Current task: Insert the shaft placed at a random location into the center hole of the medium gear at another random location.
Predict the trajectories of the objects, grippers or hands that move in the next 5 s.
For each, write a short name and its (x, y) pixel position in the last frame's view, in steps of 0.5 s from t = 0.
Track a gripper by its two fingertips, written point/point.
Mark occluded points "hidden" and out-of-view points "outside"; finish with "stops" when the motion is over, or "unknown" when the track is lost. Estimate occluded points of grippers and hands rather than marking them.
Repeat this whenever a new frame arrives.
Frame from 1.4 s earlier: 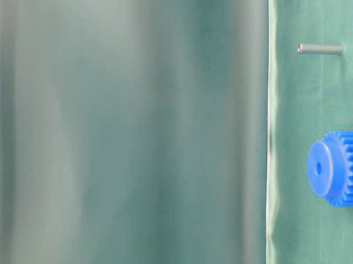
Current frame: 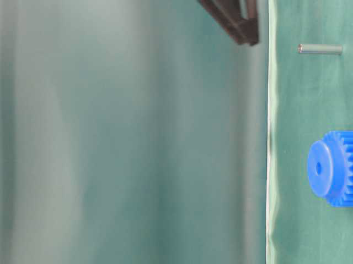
silver metal shaft: (320, 49) (320, 49) (320, 49) (314, 49) (299, 49) (275, 48) (270, 88) (271, 140) (273, 165) (285, 167) (295, 166)
black robot gripper: (254, 43)/(241, 43) (296, 54)/(279, 50) (310, 57)/(299, 55) (301, 56)/(295, 55) (285, 55)/(280, 54) (261, 55)/(257, 53) (255, 96)/(251, 94) (255, 148)/(251, 145) (256, 173)/(253, 170) (268, 175)/(264, 173) (278, 176)/(274, 174)

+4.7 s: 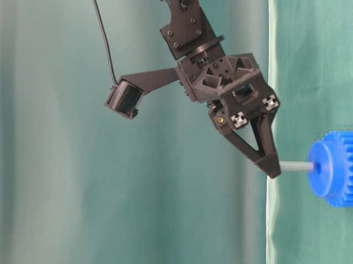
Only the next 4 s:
silver metal shaft: (292, 166) (298, 167) (293, 168) (280, 168) (312, 168) hidden hidden hidden (330, 167)
black robot gripper: (275, 175)/(271, 173) (280, 177)/(276, 174) (274, 177)/(271, 174) (261, 178)/(257, 175) (296, 177)/(291, 174) (308, 177)/(303, 174) (314, 177)/(309, 174) (318, 184)/(299, 171) (251, 182)/(238, 170)

